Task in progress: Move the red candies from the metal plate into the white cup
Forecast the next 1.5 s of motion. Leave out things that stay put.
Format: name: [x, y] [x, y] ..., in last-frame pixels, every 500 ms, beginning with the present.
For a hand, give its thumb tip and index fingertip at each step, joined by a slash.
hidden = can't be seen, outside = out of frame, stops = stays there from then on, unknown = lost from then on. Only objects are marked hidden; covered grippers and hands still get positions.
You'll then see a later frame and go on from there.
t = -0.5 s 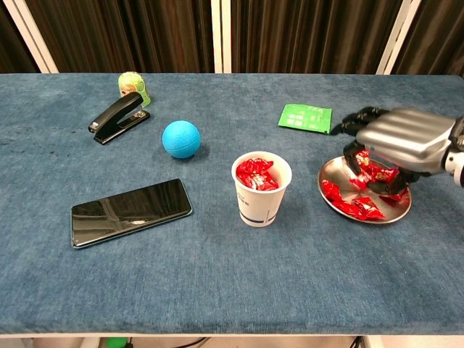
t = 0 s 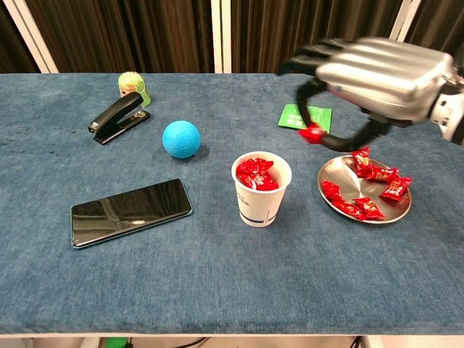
red wrapped candy: [312, 133] [272, 164] [272, 175] [273, 177]
robot hand: [323, 139]/[310, 125] [281, 170]/[266, 156] [307, 148]/[290, 116] outside

